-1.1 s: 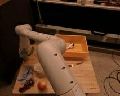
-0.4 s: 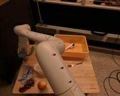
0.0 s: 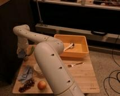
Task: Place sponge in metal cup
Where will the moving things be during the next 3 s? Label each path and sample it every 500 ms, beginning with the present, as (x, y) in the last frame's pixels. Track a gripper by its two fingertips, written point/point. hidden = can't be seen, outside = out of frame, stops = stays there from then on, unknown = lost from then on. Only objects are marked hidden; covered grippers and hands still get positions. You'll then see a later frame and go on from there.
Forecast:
blue sponge: (21, 54) (21, 55) (21, 55) (21, 55) (21, 55) (23, 55) (23, 56)
robot's right gripper: (24, 54)/(25, 54) (23, 54)/(24, 54) (23, 55)/(24, 55) (23, 55)/(24, 55) (19, 55)/(27, 55) (16, 55)/(30, 54) (16, 55)/(29, 54)

